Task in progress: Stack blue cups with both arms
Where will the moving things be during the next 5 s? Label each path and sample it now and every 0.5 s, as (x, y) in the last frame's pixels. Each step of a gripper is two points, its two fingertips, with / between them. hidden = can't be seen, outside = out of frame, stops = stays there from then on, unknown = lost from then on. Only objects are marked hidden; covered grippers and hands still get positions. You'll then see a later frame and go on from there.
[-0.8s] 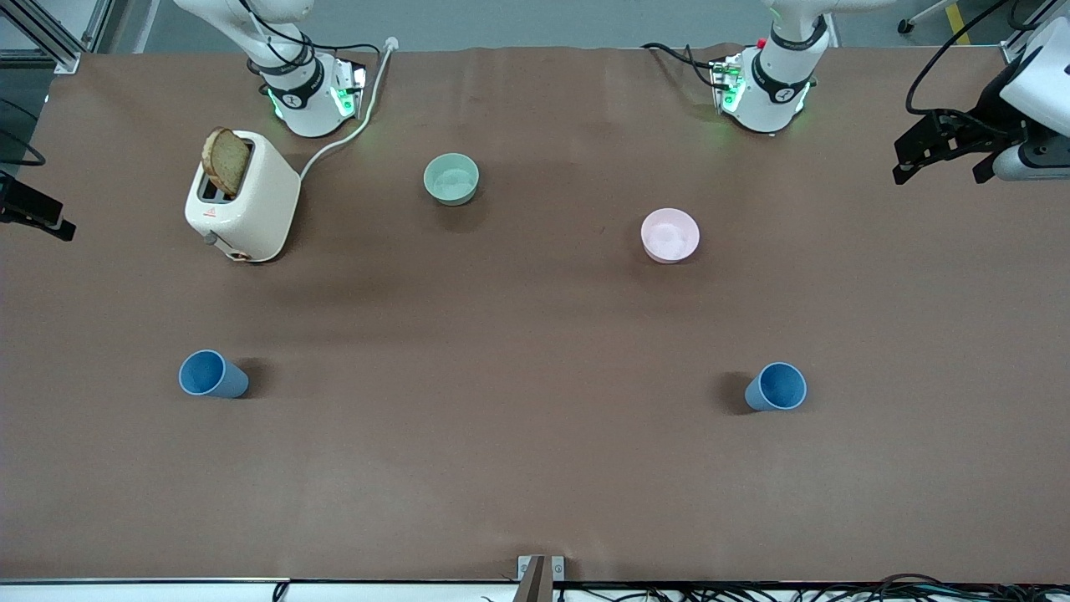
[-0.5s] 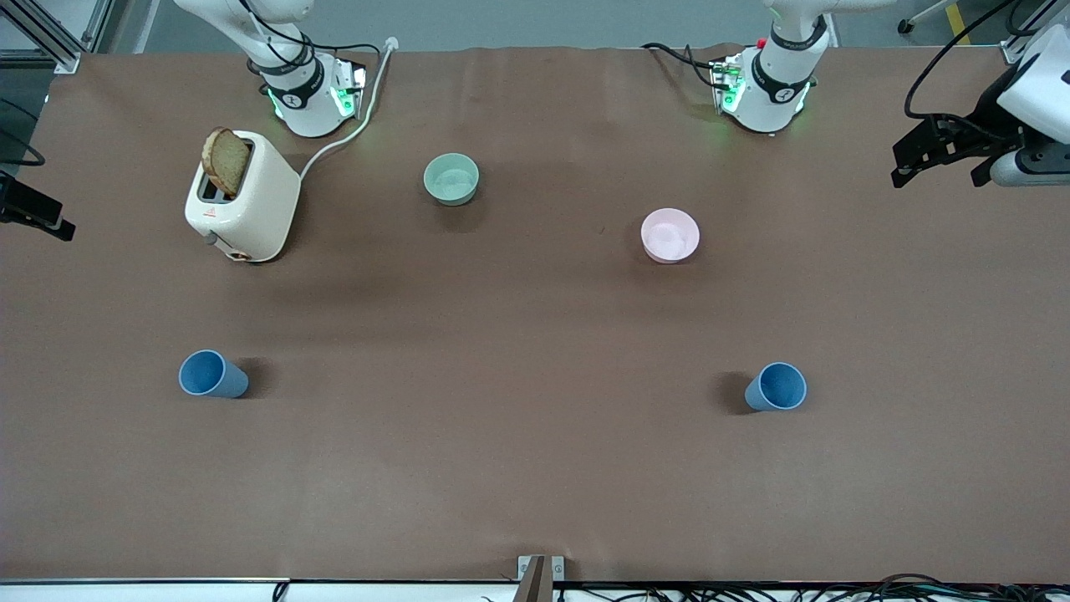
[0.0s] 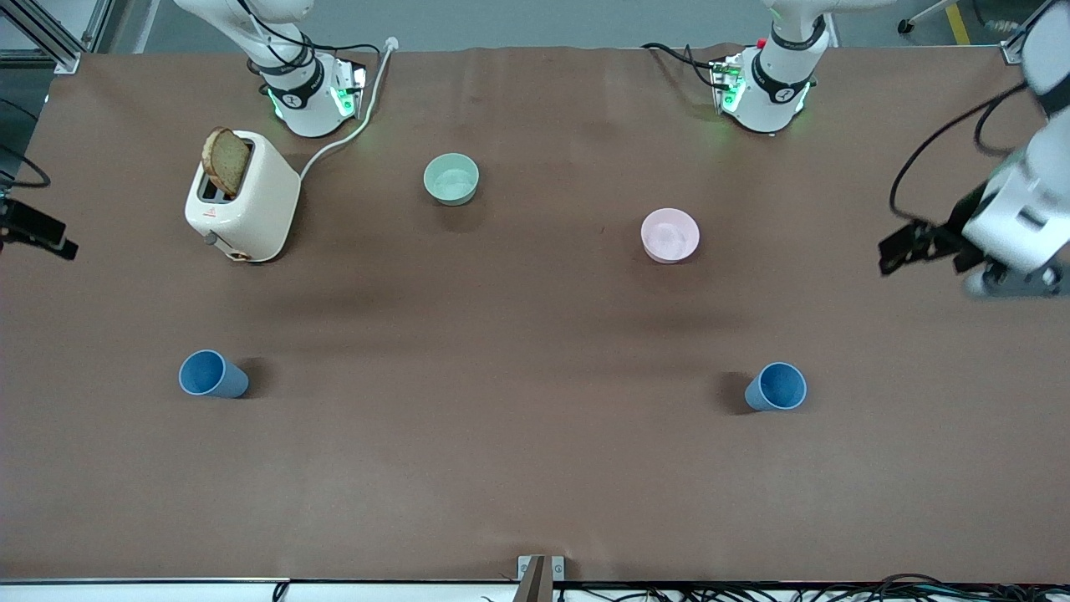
blue cup: (212, 375) (212, 375) (212, 375) (212, 375) (214, 375) (208, 376) (214, 368) (359, 321) (487, 283) (524, 284) (550, 286)
blue cup: (776, 388) (776, 388) (776, 388) (776, 388) (706, 369) (602, 328) (553, 315) stops
robot's left gripper: (882, 276)/(949, 273) (822, 367)/(877, 363) (786, 391)/(832, 383) (786, 390)/(802, 387) (756, 380)/(758, 379) (618, 323)/(620, 322) (568, 310)/(570, 309) (554, 329)/(580, 317) (688, 334)/(741, 311) (835, 266)/(903, 250) (916, 198)/(995, 195)
robot's right gripper: (4, 254)/(74, 256) (78, 353)/(134, 351) (141, 370)/(190, 368) (164, 373)/(211, 371) (187, 373)/(208, 373) (190, 378)/(191, 378) (192, 369)/(193, 369) (349, 331)/(351, 332) (480, 273)/(482, 274) (532, 273)/(534, 274) (532, 283)/(534, 283)

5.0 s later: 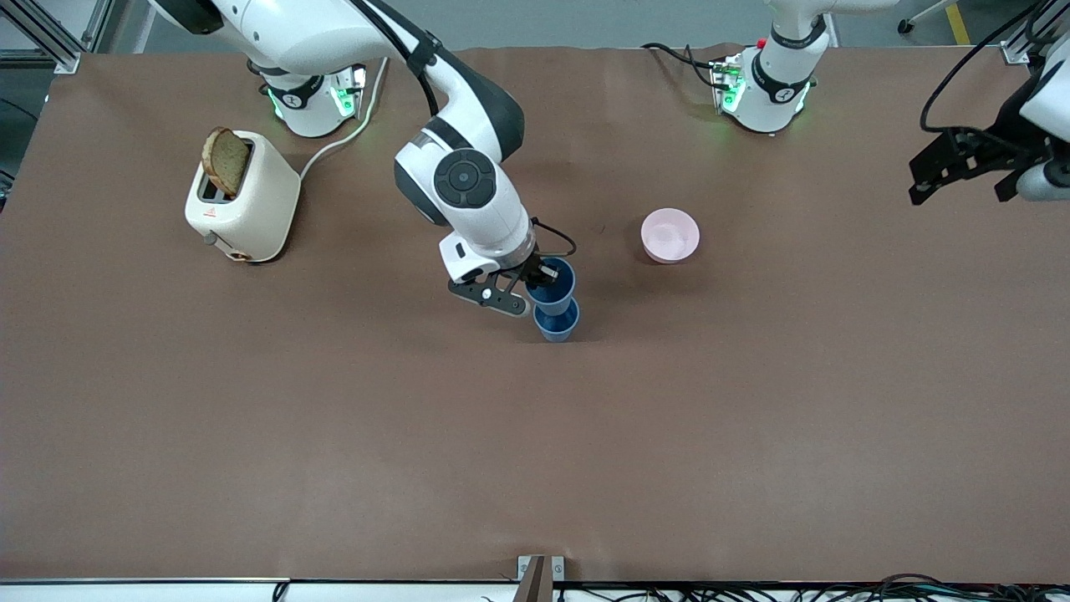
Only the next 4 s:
blue cup: (550, 286) (550, 294) (550, 301) (551, 301) (556, 304) stops
robot's left gripper: (916, 198)/(995, 195) (905, 191)/(980, 190) (889, 193)/(963, 193) stops
robot's right gripper: (532, 283)/(534, 283) (532, 293)/(534, 293) (530, 299)/(532, 299) (531, 298)/(533, 298) (535, 296)/(539, 297) (519, 301)/(541, 308) (345, 330)/(397, 352) (132, 295)/(196, 316) (3, 219)/(76, 230)

